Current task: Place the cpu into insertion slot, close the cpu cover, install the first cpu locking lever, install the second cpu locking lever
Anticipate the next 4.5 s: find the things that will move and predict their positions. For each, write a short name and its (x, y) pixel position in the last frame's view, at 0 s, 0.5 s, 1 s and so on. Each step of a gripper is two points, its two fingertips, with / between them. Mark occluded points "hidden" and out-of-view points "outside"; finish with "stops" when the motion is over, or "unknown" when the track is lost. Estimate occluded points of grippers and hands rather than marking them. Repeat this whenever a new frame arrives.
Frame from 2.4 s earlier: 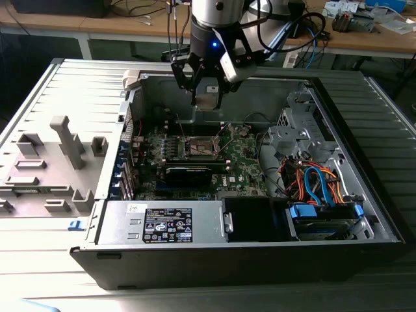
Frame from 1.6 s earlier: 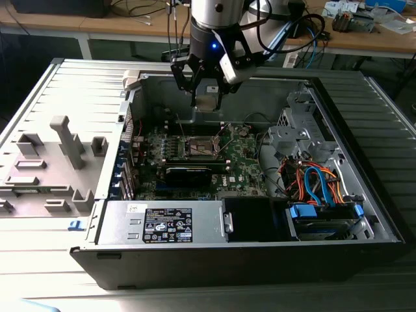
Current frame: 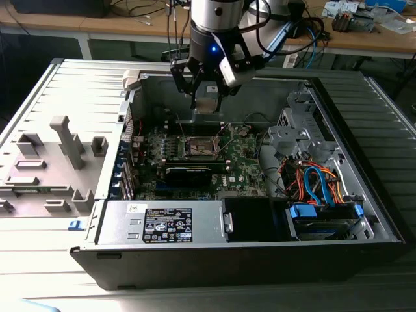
silver CPU chip: (205, 105) (205, 108) (205, 109) (205, 111) (205, 111) (205, 112) stops
gripper: (216, 108)/(195, 107) (216, 109)/(195, 108) (216, 112)/(195, 111) (216, 113)/(195, 112) (216, 114)/(195, 112) stops

